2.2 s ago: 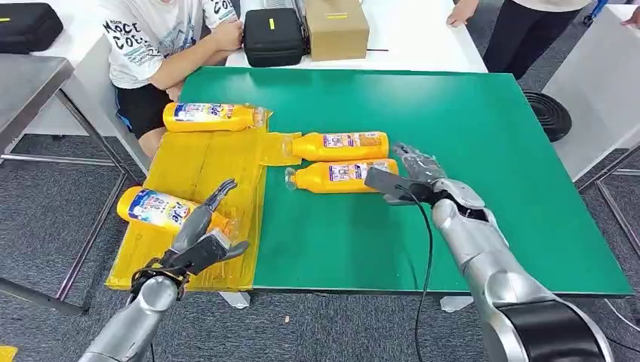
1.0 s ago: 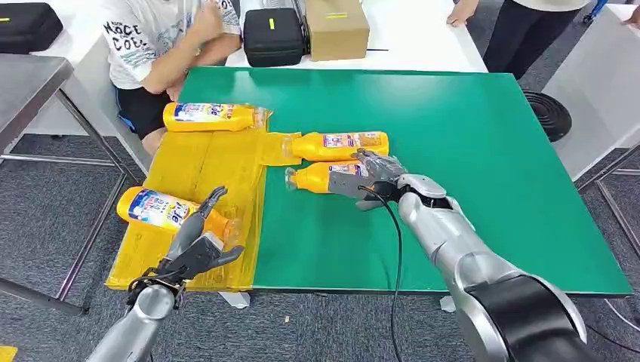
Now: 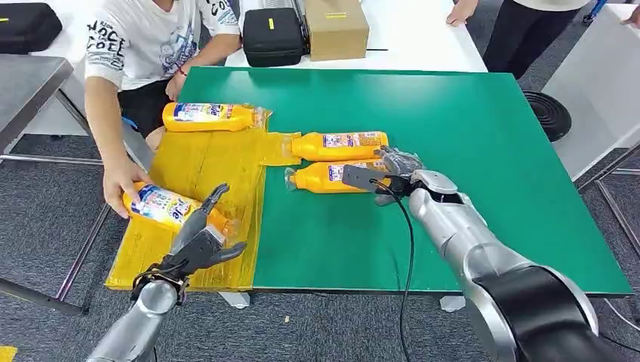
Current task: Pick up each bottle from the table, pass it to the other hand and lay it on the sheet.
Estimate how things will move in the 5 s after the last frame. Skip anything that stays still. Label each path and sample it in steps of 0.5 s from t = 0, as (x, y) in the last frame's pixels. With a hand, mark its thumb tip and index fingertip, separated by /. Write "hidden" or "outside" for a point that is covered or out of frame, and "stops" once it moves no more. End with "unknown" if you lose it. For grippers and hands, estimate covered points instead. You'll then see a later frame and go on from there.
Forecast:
orange juice bottle: (177, 213) (201, 145) stops
orange juice bottle: (344, 177) (344, 177) (344, 177) (344, 177) (343, 190) (342, 204) (344, 223) (346, 241) stops
orange juice bottle: (338, 146) (338, 146) (338, 146) (338, 146) (338, 158) (339, 169) (340, 185) (342, 199) stops
left robot hand: (245, 245)/(228, 185) (252, 245)/(237, 186) (256, 247)/(244, 187) (252, 257)/(236, 197) (244, 258)/(225, 198) (235, 259)/(214, 200) (231, 260)/(208, 201) (228, 262)/(205, 204) (224, 266)/(199, 208) (217, 270)/(190, 214) (216, 273)/(188, 217)
right robot hand: (377, 201)/(376, 151) (383, 211)/(380, 161) (380, 199)/(380, 150) (366, 171)/(368, 113) (359, 180)/(361, 119) (353, 189)/(355, 126) (347, 197)/(348, 133) (338, 205)/(339, 142) (326, 217)/(326, 154) (334, 244)/(335, 182) (346, 256)/(350, 196)
human hand (person in printed shirt) on the left: (152, 184)/(138, 202) (165, 130)/(164, 143) (164, 114)/(162, 134) (146, 26)/(154, 34) (208, 101)/(214, 110) (271, 176)/(275, 186) (291, 209)/(295, 227) (265, 190)/(270, 214) (190, 92)/(195, 104) outside outside
human hand (person in printed shirt) on the right: (180, 94)/(175, 103) (180, 94)/(175, 103) (180, 94)/(175, 103) (183, 94)/(177, 103) (230, 126)/(242, 129) (276, 158)/(308, 155) (292, 172)/(331, 168) (266, 149)/(298, 150) (179, 43)/(177, 54) (174, 16)/(177, 26) (172, 18)/(176, 28)
human hand (person in plain shirt) on the left: (465, 22)/(448, 23) (465, 22)/(448, 23) (465, 22)/(448, 23) (465, 22)/(448, 23) (465, 22)/(448, 23) (465, 22)/(448, 23) (465, 22)/(448, 23) (465, 22)/(448, 23) (464, 36)/(445, 39) (457, 105)/(429, 117) (480, 170)/(449, 188)
human hand (person in plain shirt) on the right: (622, 23)/(636, 28) (622, 23)/(636, 28) (622, 23)/(636, 28) (622, 23)/(636, 28) (622, 23)/(636, 28) (622, 23)/(636, 28) (622, 23)/(636, 28) (622, 23)/(636, 28) (617, 25)/(630, 30) (591, 33)/(597, 41) (584, 43)/(585, 52)

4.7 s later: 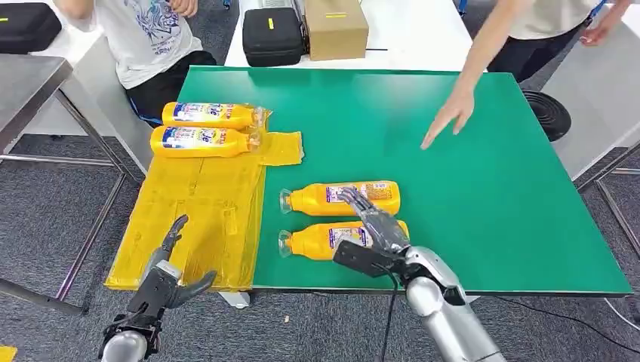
left robot hand: (215, 272)/(186, 216) (217, 273)/(189, 217) (219, 268)/(192, 214) (220, 270)/(194, 216) (222, 274)/(196, 218) (222, 277)/(198, 221) (221, 284)/(197, 227) stops
right robot hand: (338, 254)/(339, 193) (352, 257)/(357, 198) (358, 250)/(360, 188) (357, 248)/(359, 188) (352, 251)/(357, 193) (347, 264)/(356, 205) (358, 264)/(369, 208) (366, 264)/(367, 205) (373, 264)/(368, 205) (374, 262)/(367, 208) (371, 260)/(365, 211)
human hand (person in printed shirt) on the left: outside outside outside (148, 25)/(162, 32) (180, 101)/(176, 112) stops
human hand (person in printed shirt) on the right: (172, 5)/(177, 14) (172, 27)/(176, 37) (167, 44)/(171, 54) (187, 42)/(190, 52) (209, 64)/(220, 75) stops
human hand (person in plain shirt) on the left: (455, 133)/(423, 148) (496, 195)/(466, 214) (505, 198)/(509, 213) (501, 125)/(499, 136) (467, 30)/(450, 25) (462, 20)/(440, 17) stops
human hand (person in plain shirt) on the right: (581, 36)/(584, 45) (586, 47)/(586, 57) (590, 51)/(591, 61) (587, 50)/(590, 57) (580, 27)/(583, 35) (577, 6)/(581, 12) (573, 8)/(578, 14) (570, 8)/(574, 14) stops

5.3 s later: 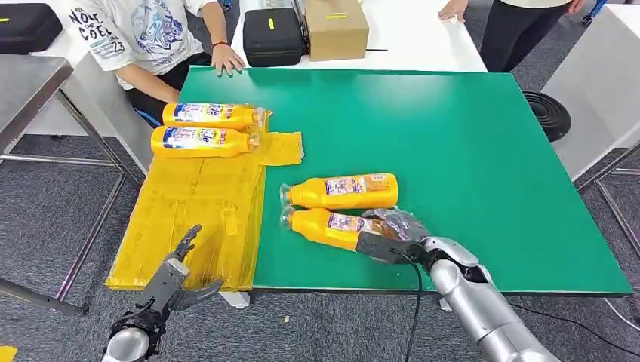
orange juice bottle: (344, 230) (309, 218) (278, 227) (260, 241) (254, 238) (250, 236) (228, 244) (217, 249) (217, 250) (210, 244) (183, 213)
left robot hand: (222, 282)/(200, 226) (216, 273)/(196, 221) (205, 260)/(205, 222) (209, 260)/(211, 206) (220, 265)/(222, 209) (226, 263)/(229, 205) (221, 258)/(231, 211) (224, 260)/(237, 222) (226, 261)/(239, 225) (224, 256)/(228, 229) (207, 227)/(178, 198)
right robot hand: (370, 258)/(363, 213) (340, 250)/(336, 202) (311, 259)/(307, 210) (294, 271)/(289, 223) (288, 270)/(284, 222) (282, 270)/(279, 221) (262, 281)/(259, 231) (252, 287)/(249, 237) (251, 289)/(250, 237) (252, 292)/(254, 228) (266, 280)/(262, 224)

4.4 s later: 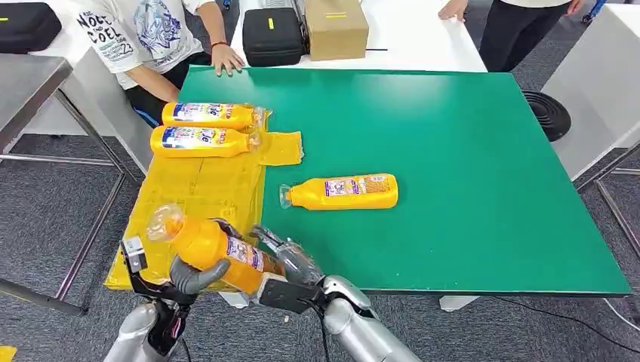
orange juice bottle: (216, 250) (188, 219) (166, 188) (162, 178) (149, 228) (163, 226) (177, 224) (178, 226) (177, 227) stops
left robot hand: (227, 262)/(238, 235) (210, 233)/(188, 204) (192, 206)/(150, 173) (170, 201)/(164, 157) (162, 255)/(183, 214) (171, 252)/(196, 216) (181, 250)/(209, 219) (184, 250)/(218, 217) (185, 249)/(224, 216) (185, 244)/(218, 207) (193, 238)/(213, 190)
right robot hand: (249, 294)/(252, 229) (263, 282)/(260, 225) (281, 271)/(273, 219) (315, 260)/(309, 206) (354, 243)/(352, 185) (360, 243)/(357, 184) (365, 243)/(362, 183) (366, 244)/(362, 184) (367, 246)/(362, 185) (369, 247)/(365, 188) (371, 238)/(375, 184)

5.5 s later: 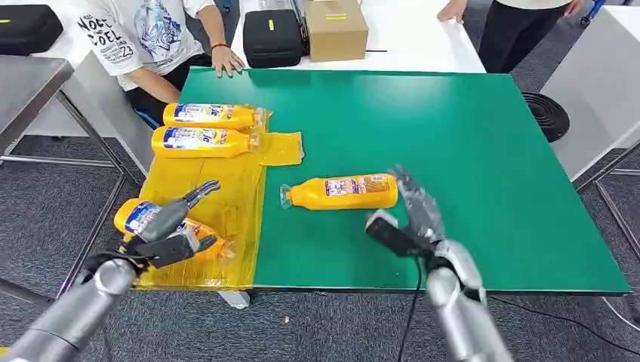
orange juice bottle: (172, 228) (172, 227) (172, 227) (178, 215) (192, 178) (193, 173) stops
left robot hand: (215, 238)/(219, 183) (227, 242)/(220, 184) (236, 245)/(221, 185) (236, 245)/(221, 184) (236, 247)/(220, 187) (238, 249)/(223, 189) (240, 250)/(226, 190) (241, 247)/(227, 188) (244, 248)/(230, 190) (247, 248)/(233, 191) (249, 249)/(236, 192)
right robot hand: (372, 216)/(390, 170) (370, 209)/(374, 159) (365, 206)/(355, 153) (351, 214)/(336, 162) (365, 213)/(353, 162) (372, 216)/(362, 167) (377, 219)/(369, 171) (378, 219)/(370, 171) (376, 220)/(368, 172) (377, 222)/(369, 175) (378, 222)/(370, 178)
human hand (person in printed shirt) on the left: (183, 99)/(179, 111) (150, 121)/(139, 142) (129, 150)/(112, 176) (154, 188)/(138, 208) (158, 154)/(153, 170) (166, 129)/(160, 145) (173, 108)/(165, 124) stops

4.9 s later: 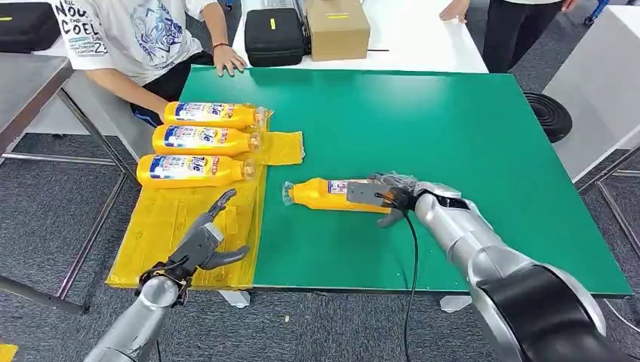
orange juice bottle: (343, 195) (343, 197) (343, 197) (324, 188) (303, 178) (252, 209) (230, 214) (229, 216) (222, 212) (209, 199) (195, 186)
left robot hand: (249, 248)/(235, 191) (251, 252)/(239, 195) (252, 252)/(240, 194) (248, 256)/(234, 198) (234, 252)/(218, 201) (227, 235)/(217, 199) (237, 236)/(234, 184) (236, 234)/(238, 189) (232, 227)/(230, 189) (223, 216)/(203, 181) (215, 204)/(177, 174)
right robot hand: (378, 223)/(369, 177) (376, 219)/(375, 180) (376, 219)/(375, 180) (363, 213)/(355, 173) (345, 213)/(339, 167) (297, 245)/(292, 197) (278, 252)/(273, 202) (276, 253)/(270, 204) (276, 252)/(271, 203) (282, 248)/(275, 199) (288, 243)/(279, 194)
human hand (person in plain shirt) on the left: (463, 21)/(441, 18) (463, 21)/(441, 18) (460, 14)/(447, 15) (457, 8)/(443, 8) (456, 9)/(443, 10) (456, 10)/(443, 11) (456, 10)/(442, 10) (448, 13)/(446, 18) stops
human hand (person in plain shirt) on the right: (562, 5)/(563, 12) outside outside outside outside outside outside outside (611, 18)/(617, 35) stops

